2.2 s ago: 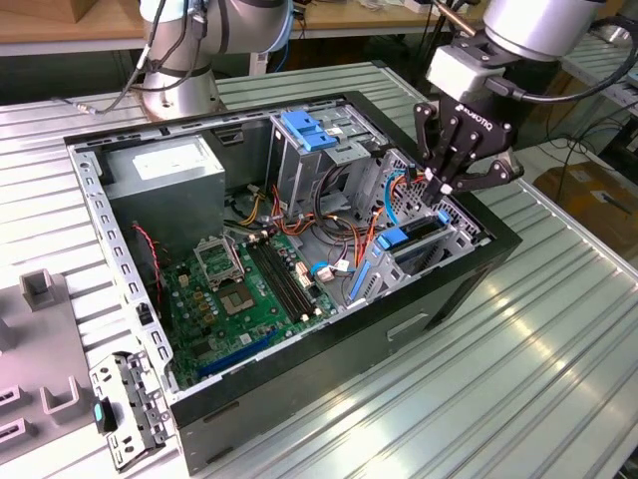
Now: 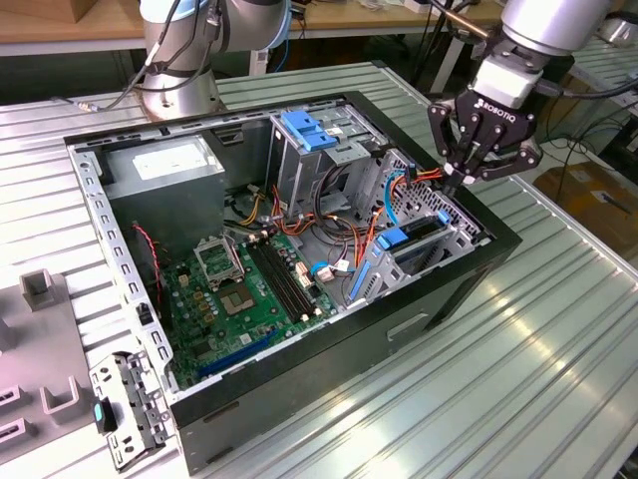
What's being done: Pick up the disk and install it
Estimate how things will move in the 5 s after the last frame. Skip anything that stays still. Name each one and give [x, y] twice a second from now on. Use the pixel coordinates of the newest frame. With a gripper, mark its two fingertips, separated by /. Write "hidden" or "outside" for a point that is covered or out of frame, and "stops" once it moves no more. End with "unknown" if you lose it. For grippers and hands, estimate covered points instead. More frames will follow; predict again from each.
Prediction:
gripper: [452, 187]/[452, 187] [452, 187]/[453, 187] [452, 186]/[452, 186] [449, 179]/[449, 180] [446, 170]/[447, 170] [446, 164]/[447, 164] [442, 161]/[448, 163] [440, 160]/[451, 164] stops

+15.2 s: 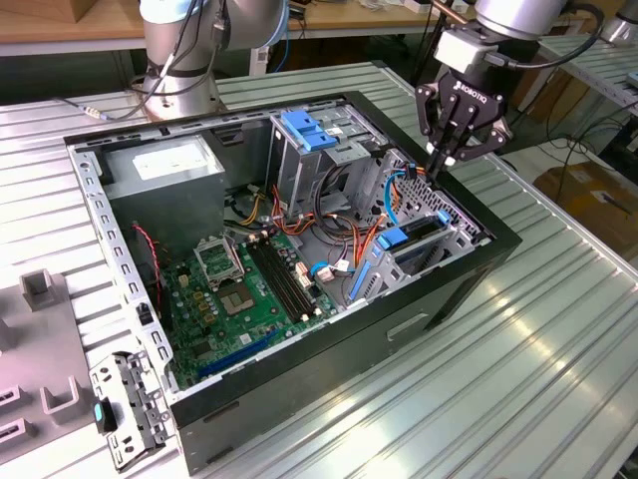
black SATA power connector with colored wires: [430, 177] [430, 177] [430, 177] [429, 178] [429, 180] [429, 181] [429, 182] [431, 185] [433, 187] [432, 189] [431, 194]
gripper: [434, 169]/[438, 172] [435, 170]/[439, 172] [435, 170]/[439, 173] [434, 171]/[438, 174] [434, 173]/[438, 176] [434, 175]/[438, 178] [434, 175]/[438, 178] [434, 175]/[438, 178] [438, 180]/[442, 183] [437, 184]/[442, 187] [437, 189]/[441, 192]

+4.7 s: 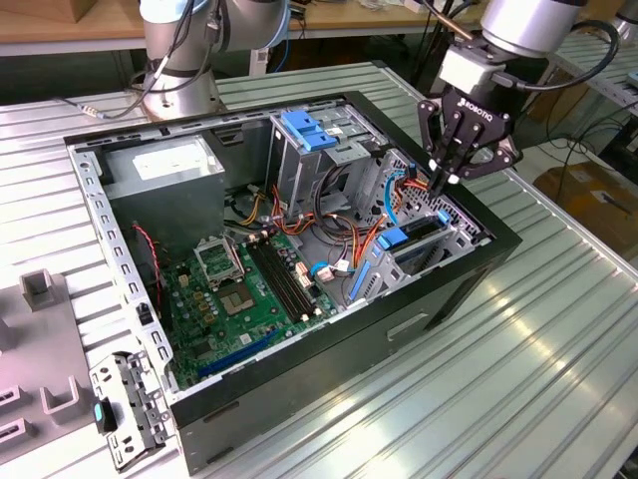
black SATA power connector with colored wires: [432, 191] [430, 196] [427, 199] [422, 202] [421, 205] [420, 208] [421, 210] [421, 212] stops
gripper: [437, 185]/[441, 189] [436, 191]/[441, 194] [432, 193]/[436, 197] [428, 197]/[432, 201] [426, 200]/[430, 203] [427, 203]/[431, 207] [427, 205]/[431, 209] [427, 207]/[431, 210] [428, 209]/[431, 213] stops

